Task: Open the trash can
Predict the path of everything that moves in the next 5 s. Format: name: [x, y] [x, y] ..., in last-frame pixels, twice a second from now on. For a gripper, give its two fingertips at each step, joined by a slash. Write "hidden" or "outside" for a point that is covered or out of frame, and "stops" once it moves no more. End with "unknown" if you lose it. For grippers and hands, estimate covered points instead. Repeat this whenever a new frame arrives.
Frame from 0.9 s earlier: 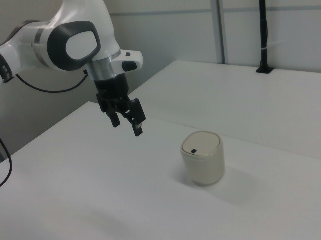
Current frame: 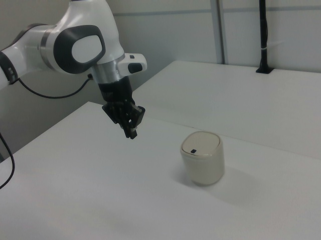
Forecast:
cream trash can lid: [201, 143] [201, 143] [201, 143] [201, 143] [201, 143] [201, 143] [201, 143] [201, 142] [201, 139] [203, 132] [205, 126]
gripper: [135, 137]/[131, 136] [147, 136]/[146, 136] [168, 140]/[167, 140] [189, 140]/[189, 140] [201, 144]/[200, 144] [201, 145]/[200, 145] [196, 144]/[195, 144] [196, 148]/[196, 148] [194, 139]/[194, 139] [173, 122]/[173, 122] [144, 130]/[141, 129]

